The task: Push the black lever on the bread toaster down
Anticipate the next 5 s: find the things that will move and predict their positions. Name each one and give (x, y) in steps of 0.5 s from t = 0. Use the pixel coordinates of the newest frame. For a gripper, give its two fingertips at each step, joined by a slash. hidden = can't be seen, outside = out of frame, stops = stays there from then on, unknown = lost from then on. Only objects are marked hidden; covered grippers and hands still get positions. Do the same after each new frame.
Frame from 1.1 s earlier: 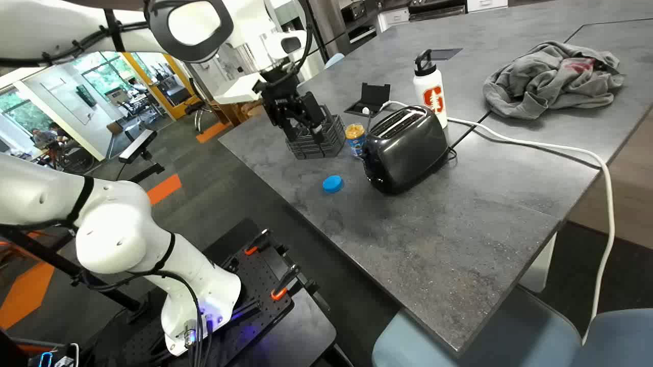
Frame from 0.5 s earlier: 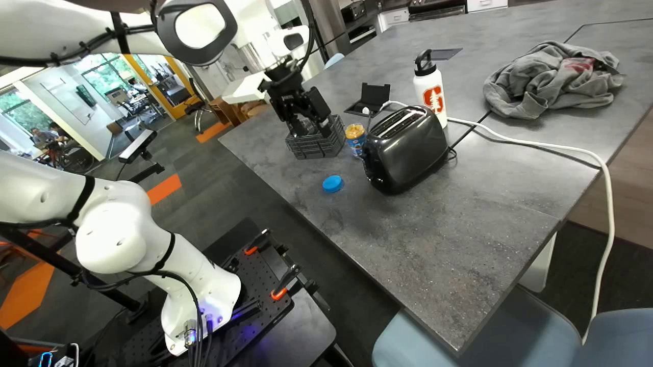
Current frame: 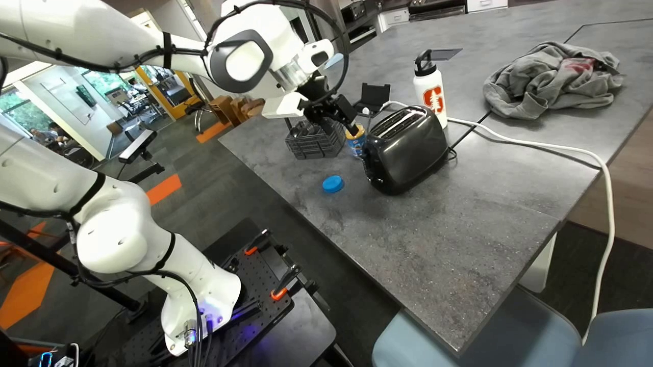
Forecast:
black toaster lever: (360, 152) (360, 152) (360, 152) (360, 152) (360, 152) (360, 153) (361, 156) (365, 164) (367, 170) stops
gripper: (356, 132)/(332, 132) (357, 144)/(335, 140) (355, 147)/(339, 143) (354, 150)/(350, 149) (361, 152)/(360, 152) (363, 155)/(362, 155) (364, 158)/(363, 158) (366, 164)/(366, 164) (368, 168)/(367, 168) (368, 168)/(367, 168) (361, 160)/(361, 160)

